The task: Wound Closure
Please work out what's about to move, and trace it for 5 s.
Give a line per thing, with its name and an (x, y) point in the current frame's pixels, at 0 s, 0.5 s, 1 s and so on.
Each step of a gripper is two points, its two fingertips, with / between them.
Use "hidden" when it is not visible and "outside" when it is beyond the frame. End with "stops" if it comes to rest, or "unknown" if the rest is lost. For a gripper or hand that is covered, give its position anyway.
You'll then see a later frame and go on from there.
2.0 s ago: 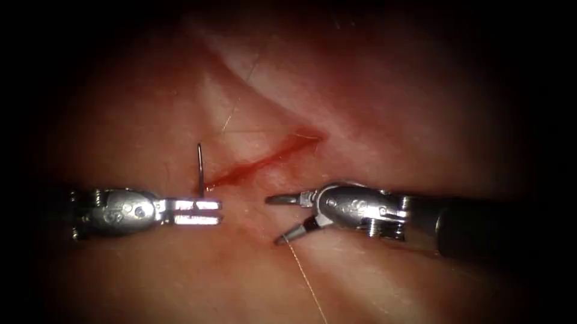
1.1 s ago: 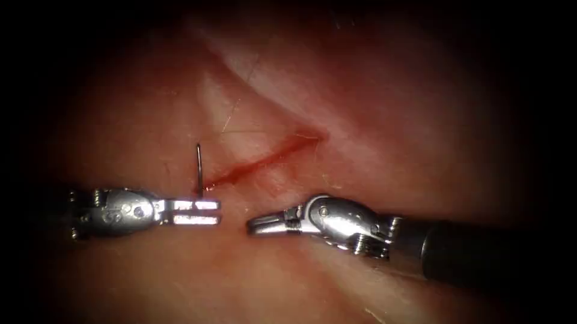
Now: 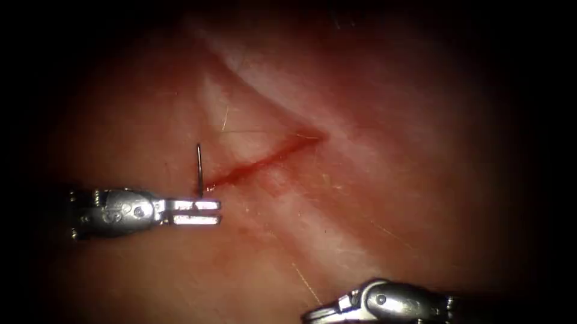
thin yellow suture thread: (279, 215) (275, 203) (292, 189) (296, 190) (298, 192) (298, 192) (297, 194) (298, 193) (298, 195) stops
right gripper: (302, 316)/(305, 323) (330, 323)/(335, 323) (346, 265)/(357, 310) (416, 236)/(425, 282) (500, 220)/(509, 265) (355, 175)/(363, 222) (303, 170)/(309, 215) (298, 147)/(303, 190) (274, 168)/(281, 211) (249, 189)/(259, 232) (246, 215)/(249, 224)

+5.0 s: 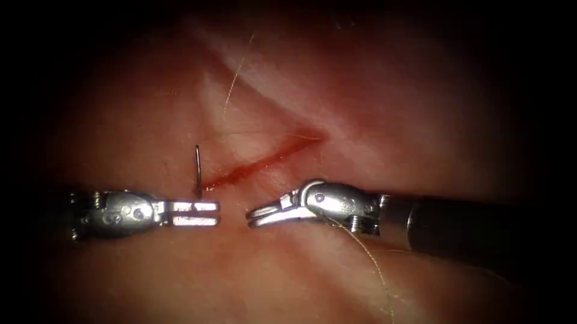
thin yellow suture thread: (297, 198) (300, 203) (300, 215) (299, 224) (300, 229) (299, 229) (306, 227) (309, 223) (311, 219) (311, 216) (316, 204)
right gripper: (246, 215)/(249, 224) (253, 227)/(256, 235) (268, 253)/(271, 261) (294, 281)/(296, 289) (324, 314)/(328, 320) (349, 323)/(352, 323) (360, 320)/(374, 323) (345, 246)/(358, 273) (320, 187)/(332, 232) (257, 188)/(268, 233) (246, 208)/(249, 220)

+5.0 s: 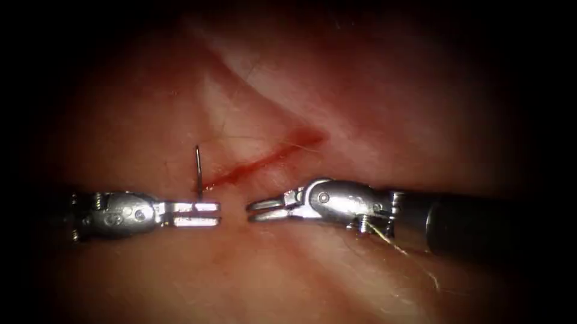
thin yellow suture thread: (316, 204) (325, 201) (327, 213) (327, 221) (325, 224) (325, 229) (326, 230) (327, 228) (330, 221) (335, 224) (338, 225)
right gripper: (246, 208)/(249, 220) (252, 216)/(253, 224) (258, 249)/(260, 258) (275, 294)/(277, 302) (293, 320)/(296, 323) (305, 323)/(307, 323) outside (335, 275)/(346, 305) (333, 213)/(342, 256) (403, 193)/(419, 238) (418, 160)/(437, 204)

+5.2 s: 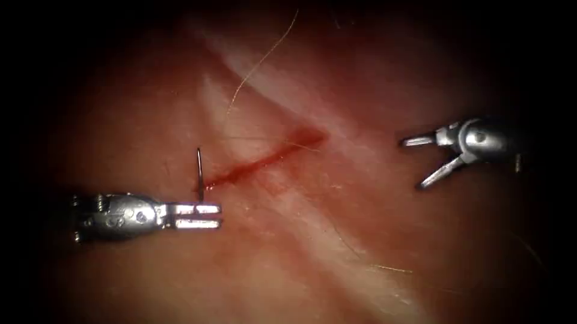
curved suture needle: (201, 185) (197, 183) (197, 183) (195, 183) (195, 183) (196, 184) (275, 187) (320, 185) (343, 180) stops
thin yellow suture thread: (338, 225) (338, 225) (338, 225) (337, 213) (339, 226) (341, 239) (347, 245) (351, 247) stops
left gripper: (222, 209)/(222, 224) (217, 206)/(217, 221) (217, 206)/(217, 221) (215, 206)/(215, 221) (216, 207)/(216, 221) (217, 207)/(217, 221) (303, 210)/(303, 224) (345, 187)/(346, 219) (358, 145)/(360, 210) (306, 143)/(308, 221) (230, 168)/(235, 244)
right gripper: (400, 142)/(417, 187) (278, 182)/(293, 222) (261, 189)/(274, 231) (250, 211)/(252, 219) (264, 240)/(267, 248) (278, 269)/(281, 277) (387, 214)/(391, 250) (430, 193)/(434, 242) (430, 196)/(432, 246) (391, 142)/(386, 189) (310, 72)/(302, 112)

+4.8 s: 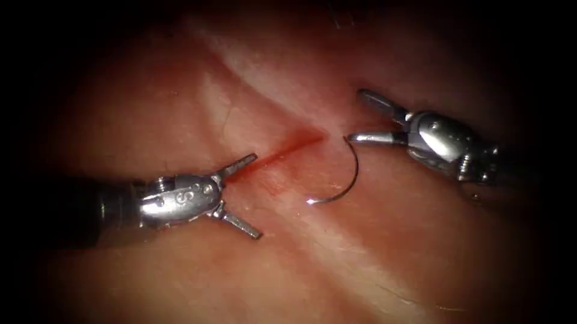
thin yellow suture thread: (353, 247) (353, 247) (353, 247) (353, 247) (349, 240) (347, 235) (345, 232) (344, 231) (344, 231) (344, 231) (339, 228)
left gripper: (256, 157)/(261, 237) (227, 174)/(233, 247) (224, 181)/(230, 248) (223, 184)/(228, 247) (223, 185)/(228, 246) (230, 192)/(236, 253) (244, 202)/(250, 264) (314, 222)/(323, 286) (414, 254)/(417, 312) (416, 282)/(416, 289) (379, 284)/(379, 291)
right gripper: (358, 92)/(345, 138) (275, 71)/(268, 107) (244, 81)/(240, 104) (232, 98)/(232, 105) (237, 80)/(237, 87) (245, 66)/(246, 83) (255, 54)/(257, 89) (356, 54)/(362, 93) (410, 79)/(414, 117) (383, 86)/(387, 124) (364, 88)/(368, 128)

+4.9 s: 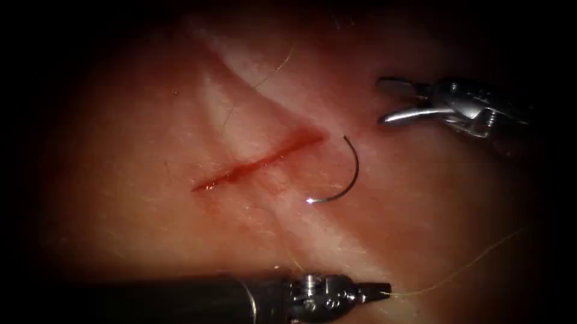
thin yellow suture thread: (341, 229) (332, 222) (334, 222) (335, 222) (335, 221) (335, 221) (336, 219) (339, 211) (340, 198) (329, 191) (322, 187)
left gripper: (390, 287)/(390, 294) (333, 272)/(333, 280) (341, 264)/(341, 273) (339, 258)/(339, 267) (336, 251)/(336, 260) (334, 247)/(334, 257) (333, 242)/(332, 265) (326, 210)/(322, 294) (314, 192)/(318, 291) (336, 187)/(345, 287) (350, 184)/(361, 284)
right gripper: (376, 83)/(379, 121) (317, 111)/(325, 156) (296, 153)/(310, 202) (258, 181)/(278, 230) (227, 200)/(254, 247) (219, 209)/(245, 249) (237, 220)/(244, 232) (248, 199)/(252, 210) (254, 183)/(257, 193) (247, 179)/(250, 187) (243, 176)/(245, 184)

